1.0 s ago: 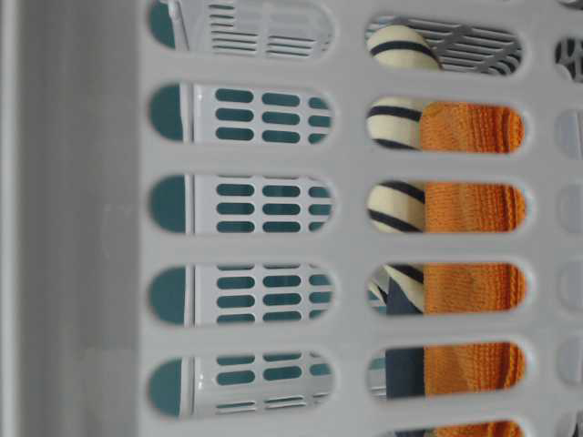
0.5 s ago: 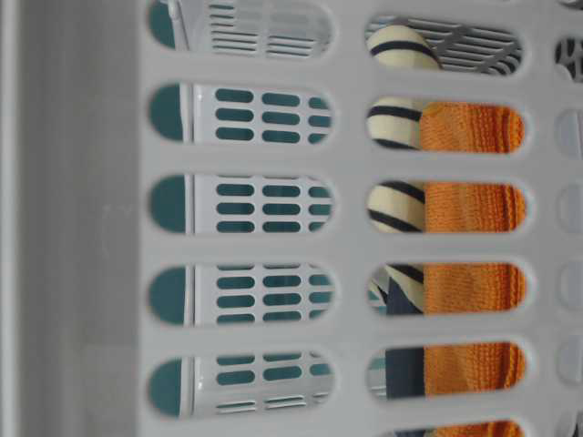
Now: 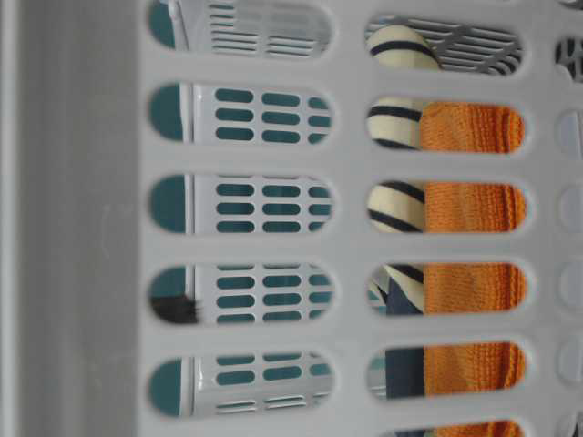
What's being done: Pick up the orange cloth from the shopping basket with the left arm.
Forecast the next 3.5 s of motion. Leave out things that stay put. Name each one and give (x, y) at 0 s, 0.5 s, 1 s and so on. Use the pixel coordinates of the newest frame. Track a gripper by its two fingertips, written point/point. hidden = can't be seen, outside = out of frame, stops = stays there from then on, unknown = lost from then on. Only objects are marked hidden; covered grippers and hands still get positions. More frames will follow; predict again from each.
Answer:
orange cloth: (475, 270) (475, 270) (479, 270) (427, 264) (344, 255) hidden hidden hidden
black robot gripper: (197, 249)/(200, 311) (345, 243)/(344, 271) (515, 258)/(513, 287) (466, 255)/(464, 274) (355, 247)/(353, 265) outside outside outside

